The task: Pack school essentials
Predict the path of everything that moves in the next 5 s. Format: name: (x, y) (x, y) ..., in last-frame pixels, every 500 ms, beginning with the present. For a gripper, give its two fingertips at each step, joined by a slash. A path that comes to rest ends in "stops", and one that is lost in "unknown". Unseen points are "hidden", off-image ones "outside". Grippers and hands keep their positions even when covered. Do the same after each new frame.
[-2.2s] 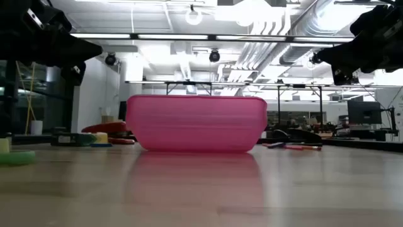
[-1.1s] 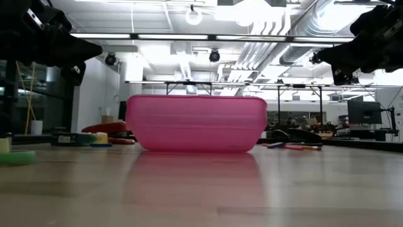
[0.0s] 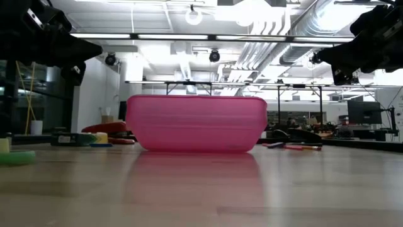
orange pencil: (305, 148) (305, 148) (305, 148) (305, 148) (305, 148) (305, 148) (305, 148) (305, 148) (305, 148) (305, 141) (304, 108)
robot's left gripper: (102, 51)/(102, 51) (102, 51)/(102, 51) (102, 51)/(102, 51) (102, 51)/(102, 51) (102, 4)/(102, 4) outside outside outside outside outside outside
robot's right gripper: (317, 58)/(317, 58) (317, 58)/(317, 58) (317, 57)/(317, 57) outside (328, 4)/(328, 4) outside (289, 67)/(293, 69) (293, 126)/(306, 127) (303, 150)/(316, 149) (312, 150)/(313, 150) (298, 106)/(298, 106)

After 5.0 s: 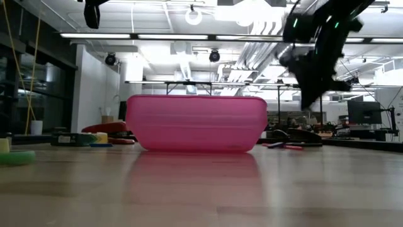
orange pencil: (304, 108) (245, 27) (225, 12) (213, 11) (202, 10) (194, 13) (187, 16) (179, 29) (203, 70) (201, 100) hidden
robot's left gripper: outside outside (163, 3)/outside (183, 10)/outside (204, 4)/outside outside (188, 5)/(188, 4) (185, 25)/(185, 24) (205, 76)/(205, 76) (198, 112)/(198, 112) (198, 121)/(197, 120)
robot's right gripper: (298, 106)/(298, 106) (240, 17)/(240, 17) (224, 22)/(224, 22) (207, 15)/(207, 15) (202, 22)/(202, 22) (202, 21)/(202, 21) (212, 23)/(213, 30) (244, 22)/(248, 29) (248, 31)/(252, 37) (250, 36)/(254, 41) (250, 37)/(254, 42)

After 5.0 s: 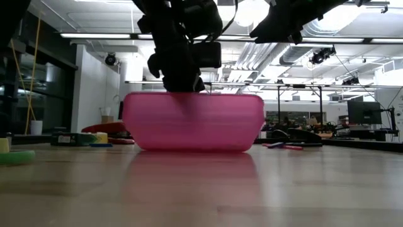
robot's left gripper: (198, 121)/(197, 120) (199, 56)/(199, 46) outside outside outside (132, 46)/(127, 31) (46, 116)/(39, 105) (8, 130)/(19, 119) (19, 132)/(30, 125) (7, 148)/(18, 142) outside/(7, 147)
robot's right gripper: (250, 37)/(254, 42) (250, 36)/(254, 41) (249, 35)/(253, 41) (244, 7)/(244, 18) outside outside outside outside/(241, 1) outside/(242, 3) stops

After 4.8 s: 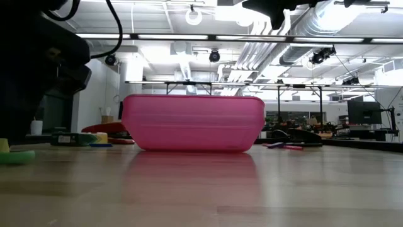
pale yellow eraser: (3, 148) (9, 149) (15, 150) (20, 151) stops
small teal sharpener: hidden hidden hidden (5, 149) hidden hidden (169, 11) hidden hidden hidden hidden
robot's left gripper: (8, 150)/(19, 146) outside/(3, 148) outside/(10, 148) (10, 148)/(13, 147) (15, 142)/(15, 142) (65, 75)/(65, 75) (164, 9)/(164, 9) outside (184, 9)/(184, 9) (201, 95)/(201, 95) (201, 105)/(202, 103)
robot's right gripper: outside/(242, 4) outside/(242, 6) outside/(242, 8) outside/(242, 7) outside/(242, 7) outside/(242, 8) outside/(241, 3) outside outside outside outside

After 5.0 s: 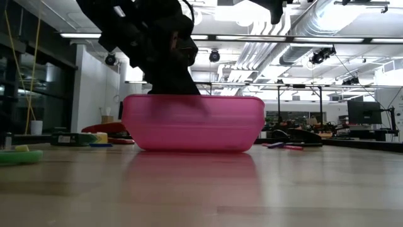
robot's left gripper: (201, 105)/(202, 103) (201, 72)/(205, 59) outside outside outside (107, 78)/(102, 65) (60, 125)/(69, 112) (39, 140)/(46, 134) (31, 151)/(38, 148) (25, 164)/(30, 164) (29, 163)/(32, 163)
robot's right gripper: outside outside outside outside outside outside outside outside/(241, 1) stops

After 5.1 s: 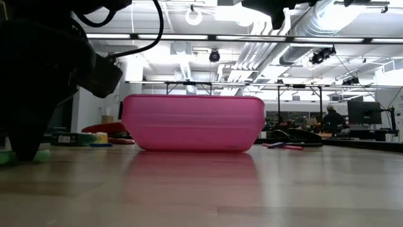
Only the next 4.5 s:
pale yellow eraser: hidden (24, 148) (24, 148) (24, 148) (34, 136) (85, 77) hidden hidden hidden hidden
robot's left gripper: (29, 163)/(32, 162) (40, 150)/(44, 149) (33, 150)/(33, 150) (35, 150)/(34, 149) (36, 149)/(36, 149) (91, 76)/(91, 76) outside outside outside (187, 102)/(187, 102)

